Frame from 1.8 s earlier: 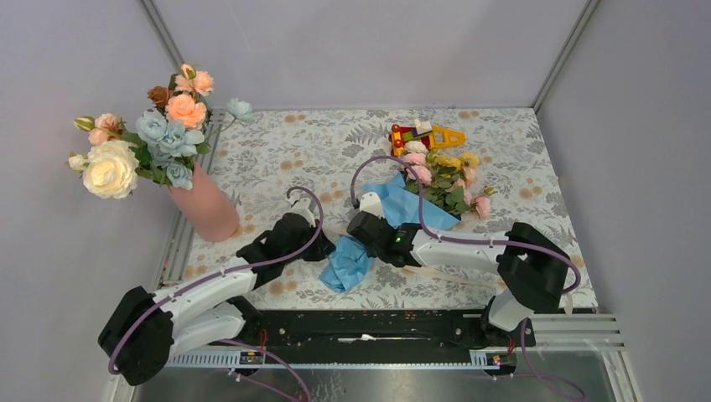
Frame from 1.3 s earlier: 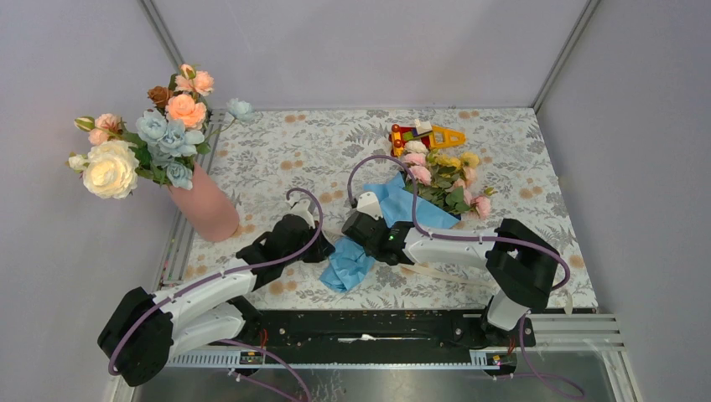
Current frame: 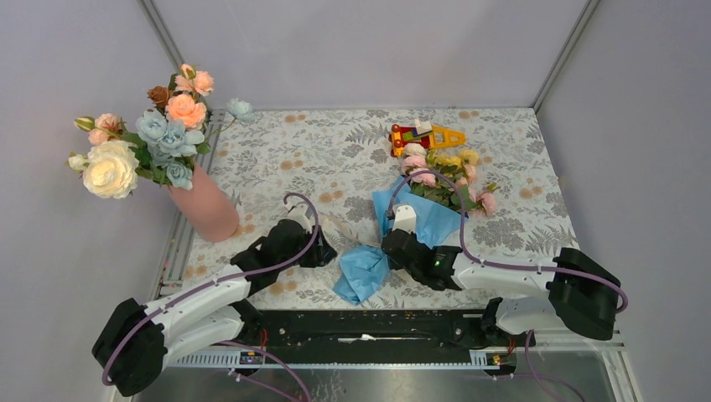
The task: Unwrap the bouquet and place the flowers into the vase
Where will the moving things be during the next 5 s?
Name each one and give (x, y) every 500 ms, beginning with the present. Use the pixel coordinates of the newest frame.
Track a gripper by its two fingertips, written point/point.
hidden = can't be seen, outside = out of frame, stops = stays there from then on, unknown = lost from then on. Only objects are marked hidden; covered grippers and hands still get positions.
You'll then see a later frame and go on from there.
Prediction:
robot's left gripper: (326, 252)/(335, 252) (345, 251)/(365, 255) (357, 255)/(361, 255) (357, 256)/(357, 256) stops
robot's right gripper: (390, 249)/(390, 249) (391, 250)/(391, 250) (391, 251)/(391, 251) (398, 252)/(398, 252) (404, 257)/(404, 257) (400, 257)/(409, 255) (386, 256)/(395, 252) (388, 257)/(394, 254) (388, 253)/(392, 252) (394, 253)/(394, 253) (406, 258)/(406, 258)

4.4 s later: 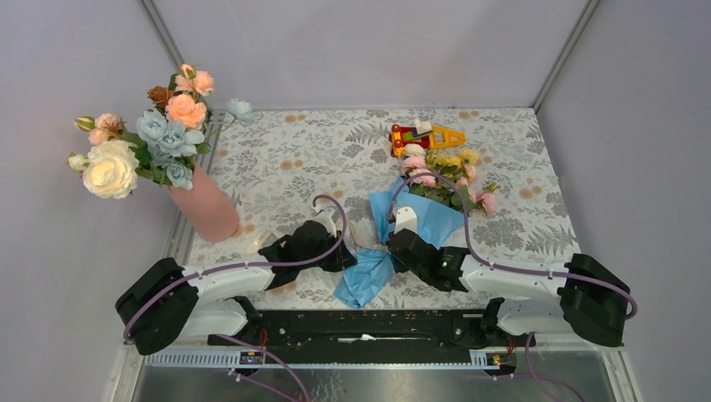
robot's left gripper: (356, 261)/(356, 261) (356, 259)/(356, 259) (355, 257)/(356, 257) (344, 231)/(364, 239) (376, 238)/(387, 247) (391, 245)/(397, 252) (391, 246)/(396, 253) (390, 247)/(394, 252) (385, 246)/(393, 256) (386, 249)/(391, 255) (383, 248)/(384, 249)
robot's right gripper: (393, 252)/(393, 252) (404, 257)/(404, 257) (413, 263)/(413, 263) (411, 264)/(411, 264) (410, 264)/(410, 264) (410, 264)/(410, 264) (410, 264)/(410, 264) (410, 264)/(410, 264) (410, 264)/(410, 264) (410, 263)/(410, 263) (417, 266)/(417, 266)

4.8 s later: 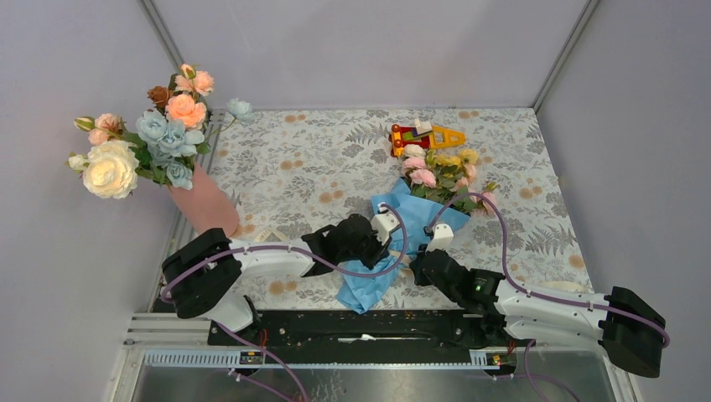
robot's left gripper: (387, 250)/(389, 252) (378, 250)/(378, 250) (372, 245)/(372, 245) (373, 245)/(373, 246) (373, 245)/(374, 245) (373, 245)/(374, 245) (373, 245)/(374, 245) (373, 245)/(373, 245) (365, 245)/(365, 245) (352, 235)/(371, 244) (380, 235)/(394, 250)
robot's right gripper: (411, 264)/(411, 264) (418, 266)/(418, 266) (423, 267)/(423, 267) (418, 257)/(433, 255) (403, 260)/(419, 253) (399, 257)/(408, 253) (405, 256)/(405, 256) (414, 253)/(414, 253) (436, 255)/(436, 255) stops

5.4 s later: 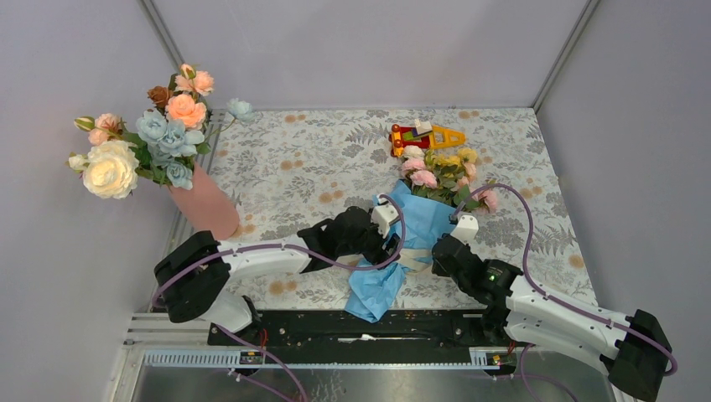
robot's left gripper: (387, 240)/(399, 255) (388, 244)/(396, 253) (391, 247)/(393, 250) (384, 248)/(384, 248) (364, 239)/(364, 239) (340, 238)/(340, 238) (357, 233)/(373, 241) (364, 242)/(384, 250) (360, 241)/(385, 248) (371, 246)/(382, 249) (370, 245)/(371, 245)
robot's right gripper: (435, 256)/(435, 256) (434, 256)/(434, 256) (432, 256)/(432, 256) (435, 256)/(435, 256) (447, 261)/(447, 261) stops

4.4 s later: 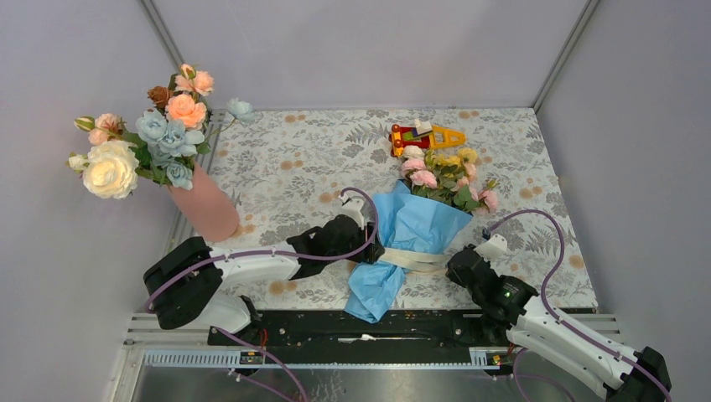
cream ribbon: (405, 259) (403, 257) (398, 255) (393, 250) (393, 251) (398, 253) stops
robot's left gripper: (368, 246)/(383, 249) (373, 246)/(374, 246) (350, 235)/(350, 235) (331, 230)/(332, 230) (318, 228)/(339, 226) (356, 232)/(378, 243) (372, 243)/(393, 259) (373, 243)/(387, 254) (378, 246)/(382, 249) (377, 243)/(377, 243) (369, 242)/(369, 242)
robot's right gripper: (450, 263)/(450, 263) (451, 263)/(451, 263) (455, 264)/(455, 264) (455, 259)/(455, 259) (448, 251)/(466, 261) (412, 244)/(429, 242) (398, 245)/(411, 240) stops

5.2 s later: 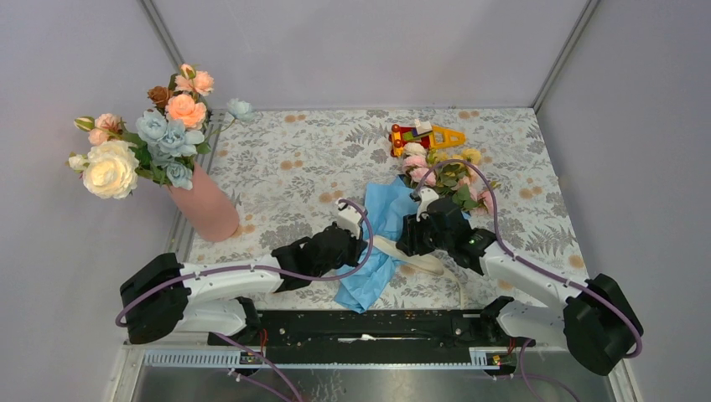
cream ribbon: (402, 254) (398, 253) (393, 252) (389, 251) (386, 249) stops
robot's left gripper: (366, 243)/(366, 243) (366, 242)/(366, 242) (350, 236)/(350, 236) (343, 237)/(343, 237) (345, 238)/(345, 238) (339, 234)/(339, 234) (316, 232)/(316, 232) (297, 235)/(297, 235) (288, 235)/(305, 228) (324, 229)/(349, 234) (363, 239)/(385, 260)
robot's right gripper: (396, 245)/(406, 242) (394, 248)/(396, 247) (409, 235)/(409, 235) (401, 249)/(412, 245) (403, 257)/(407, 255) (422, 244)/(422, 244) (459, 244)/(459, 244) (485, 246)/(487, 247) (478, 233)/(506, 249) (414, 241)/(440, 235) (395, 248)/(419, 235)

